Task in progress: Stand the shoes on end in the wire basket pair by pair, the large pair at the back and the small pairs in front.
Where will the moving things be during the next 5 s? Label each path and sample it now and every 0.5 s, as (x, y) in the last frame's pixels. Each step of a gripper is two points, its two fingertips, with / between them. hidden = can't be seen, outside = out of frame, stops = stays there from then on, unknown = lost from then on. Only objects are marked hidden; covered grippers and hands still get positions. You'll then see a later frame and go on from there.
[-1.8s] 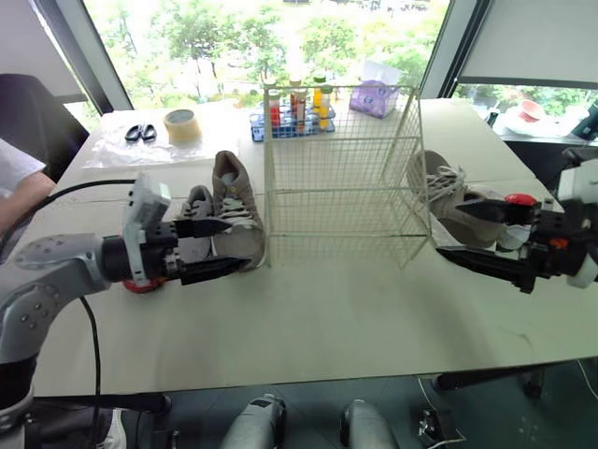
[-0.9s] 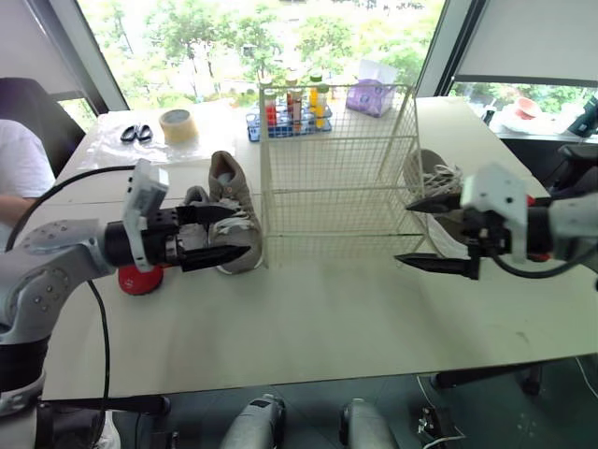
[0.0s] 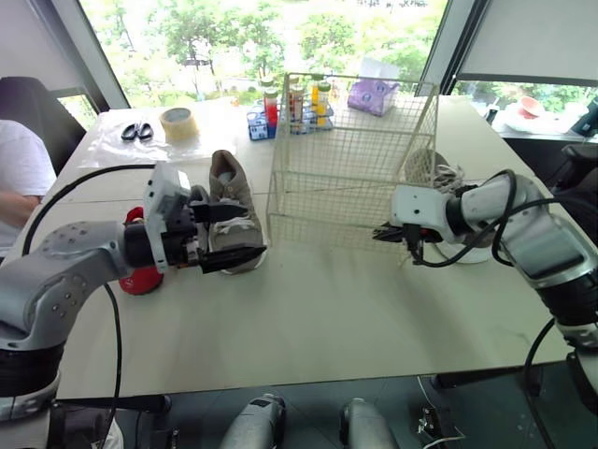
white wire basket: (350, 165) (340, 166) (326, 164) (328, 164) (331, 165) (332, 166) (328, 164) stops
large grey sneaker: (451, 204) (442, 202) (442, 202) (444, 203) (447, 204) (448, 204) (443, 203) (438, 200) (478, 74) (348, 106) (305, 131)
left gripper: (249, 210)/(267, 247) (255, 205)/(273, 243) (254, 210)/(271, 248) (256, 209)/(273, 246) (257, 207)/(274, 245) (260, 207)/(276, 246) (261, 207)/(278, 246) (262, 204)/(279, 243) (255, 157)/(273, 187) (227, 120)/(239, 127) (224, 120)/(235, 121)
right gripper: (376, 230)/(372, 238) (376, 227)/(372, 235) (364, 223)/(362, 230) (406, 209)/(402, 218) (448, 196)/(443, 206) (471, 199)/(457, 215) (468, 206)/(454, 217) (464, 206)/(458, 211) (525, 82)/(520, 93) (417, 102)/(414, 123) (378, 113)/(371, 147)

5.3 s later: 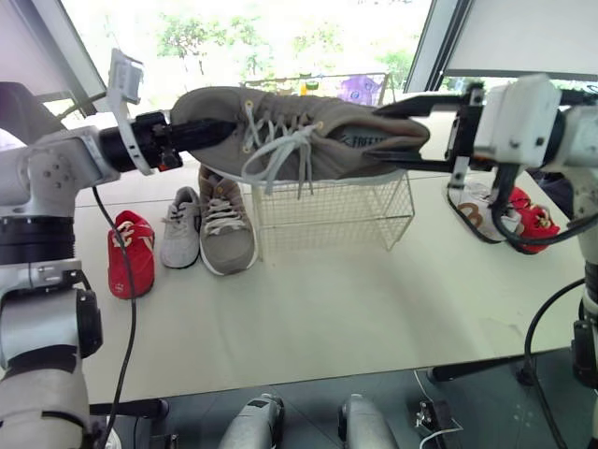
large grey sneaker: (299, 137) (322, 77) (330, 59) (325, 52) (322, 39) (359, 36) (361, 53) (342, 76) (317, 105) stops
left gripper: (227, 125)/(237, 125) (234, 104)/(241, 99) (246, 97)/(252, 90) (246, 104)/(253, 98) (259, 131)/(269, 130) (248, 143)/(266, 151) (250, 148)/(270, 158) (253, 147)/(275, 158) (260, 146)/(282, 158) (256, 147)/(278, 159) (256, 152)/(278, 166)
right gripper: (372, 112)/(363, 154) (466, 83)/(436, 101) (394, 62)/(369, 62) (386, 17)/(370, 7) (404, 0)/(389, 0) (395, 10)/(386, 13) (371, 39)/(362, 45) (375, 34)/(360, 53) (392, 0)/(366, 39) (318, 91)/(307, 103) (316, 82)/(309, 92)

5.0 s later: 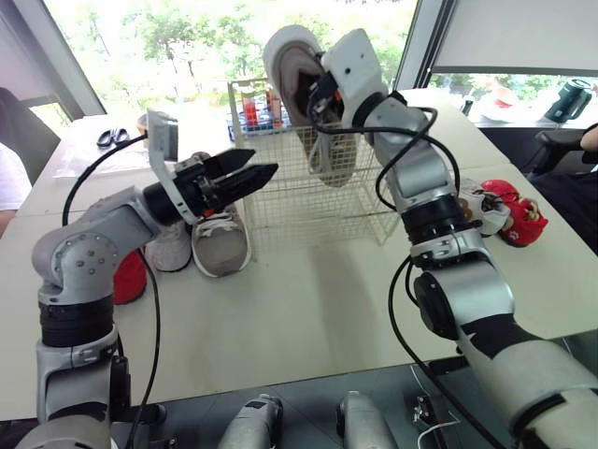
white wire basket: (316, 164) (326, 165) (329, 167) (331, 168) (332, 169) (329, 170) stops
large grey sneaker: (312, 105) (333, 89) (346, 92) (356, 98) (364, 104) (362, 105) (358, 109) (365, 109) stops
left gripper: (256, 152)/(278, 166) (260, 157)/(282, 173) (262, 160)/(284, 176) (263, 162)/(286, 179) (259, 161)/(282, 178) (226, 147)/(252, 164) (182, 141)/(213, 154) (185, 164)/(210, 166) (193, 141)/(216, 156) (201, 157)/(218, 176) (210, 176)/(223, 195)
right gripper: (316, 82)/(309, 92) (331, 67)/(324, 76) (351, 77)/(344, 87) (373, 95)/(365, 105) (398, 117)/(388, 126) (434, 152)/(407, 160) (443, 144)/(402, 171) (458, 122)/(412, 152) (445, 120)/(400, 148) (434, 121)/(391, 149) (428, 124)/(386, 152)

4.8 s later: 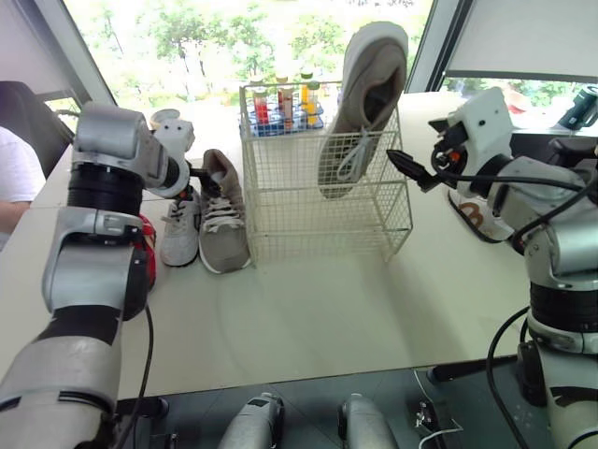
large grey sneaker: (223, 212) (223, 212) (227, 209) (241, 178) (270, 103) (299, 28) (292, 58) (284, 90) (296, 108) stops
left gripper: (206, 173)/(220, 193) (215, 181)/(228, 199) (217, 187)/(226, 199) (228, 161)/(235, 169) (253, 88)/(260, 93) (278, 14)/(284, 17) (271, 60)/(282, 64) (249, 95)/(282, 111) (233, 106)/(279, 127) (263, 130)/(294, 154) (290, 164)/(313, 190)
right gripper: (428, 123)/(386, 151) (428, 126)/(386, 154) (429, 127)/(386, 155) (430, 127)/(388, 156) (434, 128)/(391, 156) (438, 128)/(393, 157) (442, 131)/(396, 160) (444, 133)/(399, 162) (457, 138)/(412, 164) (511, 161)/(472, 176) (513, 206)/(489, 222)

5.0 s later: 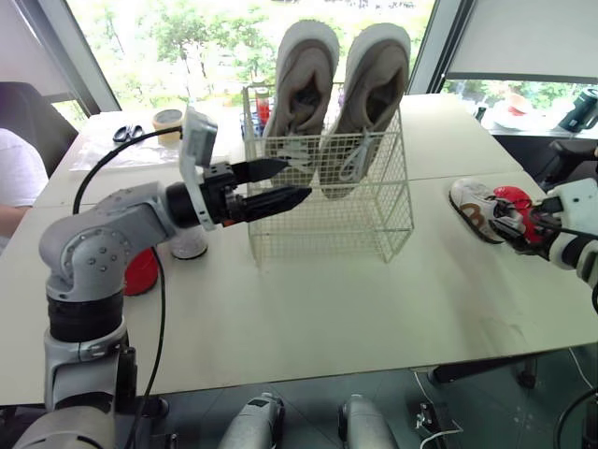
small white sneaker: (485, 210) (485, 210) (479, 208) (486, 167) (440, 162) (381, 166) (321, 169) (332, 142) (334, 102) (333, 93) (332, 92)
left gripper: (290, 164)/(313, 190) (288, 166)/(313, 194) (289, 167)/(315, 195) (284, 186)/(301, 220) (282, 183)/(296, 209) (281, 174)/(294, 188) (280, 165)/(292, 166) (289, 147)/(297, 145) (290, 124)/(298, 119) (292, 118)/(300, 112) (293, 116)/(301, 109)
right gripper: (513, 206)/(489, 222) (500, 214)/(471, 238) (491, 204)/(479, 214) (511, 169)/(503, 177) (473, 159)/(464, 173) (421, 155)/(411, 177) (369, 152)/(357, 181) (405, 139)/(393, 154) (388, 123)/(374, 122) (376, 107)/(361, 101) (370, 92)/(356, 84)

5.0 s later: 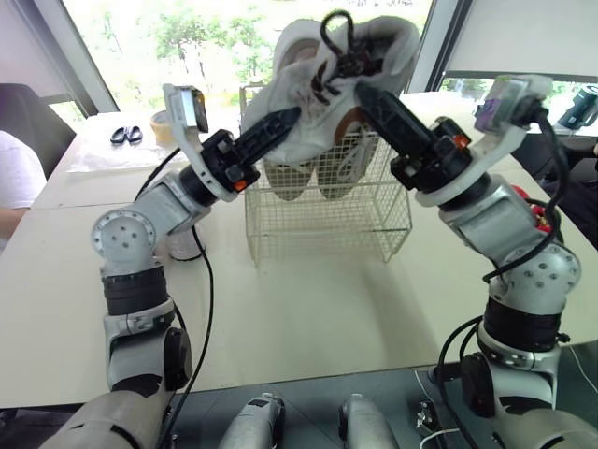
large grey sneaker: (366, 109) (366, 109) (366, 109) (366, 109) (366, 109) (366, 109) (366, 109) (366, 109) (370, 108) (378, 107) (378, 107)
small white sneaker: (332, 92) (336, 86) (368, 126) (366, 161) (356, 177) (356, 177) (356, 177) (356, 177) (359, 176) (366, 176) (366, 176)
small white sneaker: (185, 221) (185, 221) (185, 221) (185, 221) (185, 221) (185, 221) (185, 221) (185, 221) (185, 192) (197, 133) (263, 119)
left gripper: (293, 116)/(301, 109) (294, 147)/(305, 146) (276, 152)/(289, 159) (276, 160)/(291, 168) (280, 160)/(297, 168) (218, 149)/(233, 150) (182, 168)/(198, 171) (187, 192)/(199, 198) (185, 175)/(193, 182) (188, 125)/(198, 130) (256, 113)/(266, 118)
right gripper: (370, 92)/(356, 84) (369, 77)/(356, 77) (393, 107)/(386, 119) (386, 141)/(379, 154) (378, 135)/(368, 174) (384, 111)/(370, 169) (382, 98)/(369, 167) (380, 101)/(366, 169) (380, 103)/(364, 170) (385, 107)/(365, 171) (401, 111)/(377, 173)

